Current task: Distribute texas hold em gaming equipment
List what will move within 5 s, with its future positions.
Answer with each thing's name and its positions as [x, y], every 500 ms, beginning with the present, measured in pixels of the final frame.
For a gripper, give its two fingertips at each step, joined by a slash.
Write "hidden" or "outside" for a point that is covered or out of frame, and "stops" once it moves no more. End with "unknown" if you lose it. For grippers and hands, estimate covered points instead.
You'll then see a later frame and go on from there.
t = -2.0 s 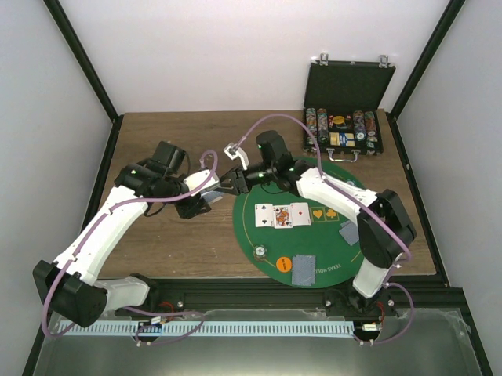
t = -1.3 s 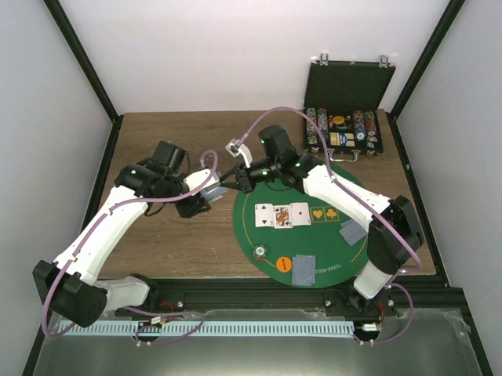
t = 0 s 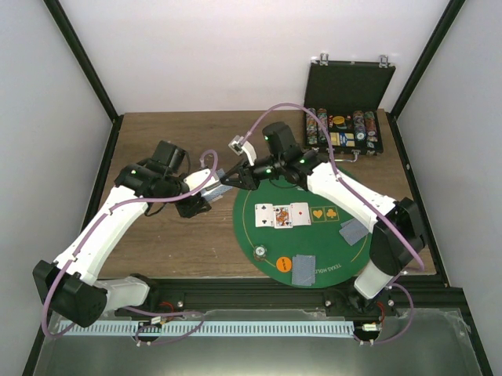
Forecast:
deck of blue-backed cards: [211, 190] [211, 190] [211, 190] [211, 190] [211, 190] [213, 194] [215, 218] [219, 224] stops
blue-backed playing card: [217, 184] [220, 183] [223, 179] [237, 166] [257, 152] [251, 164] [252, 167] [256, 169] [255, 171] [248, 178] [246, 180]
blue-backed playing card: [217, 185] [219, 183] [222, 180] [235, 167] [255, 152] [248, 164] [251, 167] [255, 169] [255, 171] [247, 179] [242, 185]
left gripper: [209, 190]/[211, 202] [209, 190]/[211, 202] [209, 190]/[211, 202] [209, 190]/[211, 202] [209, 190]/[211, 202] [210, 195]/[213, 207] [213, 217]/[214, 229] [217, 221]/[220, 233] [217, 209]/[224, 228] [223, 189]/[227, 205] [225, 183]/[228, 193]
right gripper: [220, 182]/[220, 179] [224, 180]/[224, 178] [229, 177]/[229, 175] [245, 165]/[245, 162] [269, 151]/[269, 148] [263, 164]/[263, 161] [262, 168]/[262, 165] [265, 169]/[265, 166] [265, 171]/[265, 169] [259, 178]/[259, 175] [257, 179]/[257, 176]

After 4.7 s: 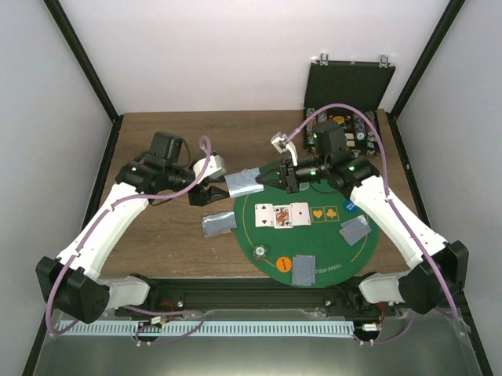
blue-backed playing card: [245, 182] [246, 179] [280, 199] [326, 229] [326, 230] [323, 219] [319, 213] stops
blue-backed playing card: [243, 183] [240, 187] [226, 180] [208, 170] [208, 170] [208, 170] [208, 170] [209, 171] [215, 157] [225, 136] [262, 134]
left gripper: [225, 180]/[229, 194] [225, 186]/[228, 193] [215, 182]/[217, 186] [201, 173]/[203, 178] [201, 173]/[202, 178] [201, 173]/[202, 178] [201, 173]/[202, 178] [201, 174]/[202, 179] [206, 164]/[207, 168] [217, 149]/[217, 153] [215, 153]/[218, 157]
right gripper: [256, 181]/[256, 178] [257, 178]/[257, 174] [286, 198]/[288, 196] [325, 229]/[329, 229] [324, 230]/[329, 230] [320, 220]/[325, 220] [316, 212]/[322, 212] [309, 198]/[321, 200] [273, 173]/[286, 169] [220, 159]/[232, 143] [261, 148]/[265, 141]

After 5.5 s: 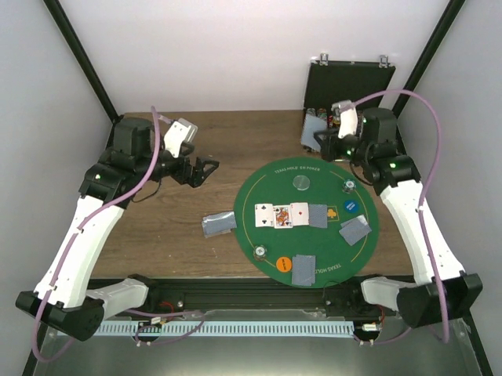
blue-backed playing card: [314, 132] [328, 173] [337, 203] [338, 210] [336, 213] stops
left gripper: [212, 160]/[219, 164] [211, 160]/[218, 164] [210, 162]/[217, 166] [210, 162]/[218, 166] [211, 162]/[218, 166] [211, 162]/[219, 166] [211, 162]/[219, 166] [211, 162]/[219, 166] [211, 162]/[219, 166] [187, 163]/[198, 165] [147, 165]/[164, 165]
right gripper: [316, 139]/[315, 134] [327, 176]/[329, 173] [333, 204]/[338, 203] [334, 212]/[338, 211] [333, 214]/[338, 213] [332, 217]/[338, 216] [332, 217]/[338, 216] [332, 217]/[340, 215] [331, 212]/[344, 210] [334, 190]/[351, 189] [339, 157]/[359, 159]

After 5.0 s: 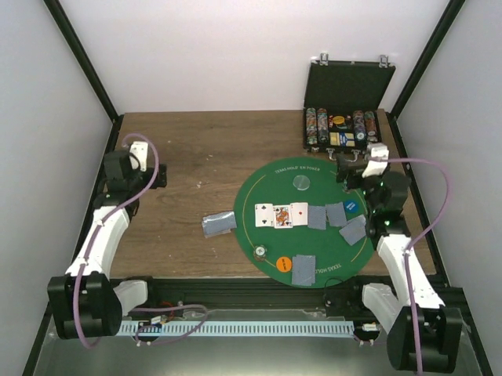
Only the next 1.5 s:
left gripper: [147, 165]/[164, 164] [149, 181]/[170, 180] [156, 178]/[179, 178] [158, 172]/[182, 174]
right gripper: [339, 157]/[359, 159] [333, 181]/[355, 182] [327, 182]/[350, 178] [322, 180]/[347, 173]

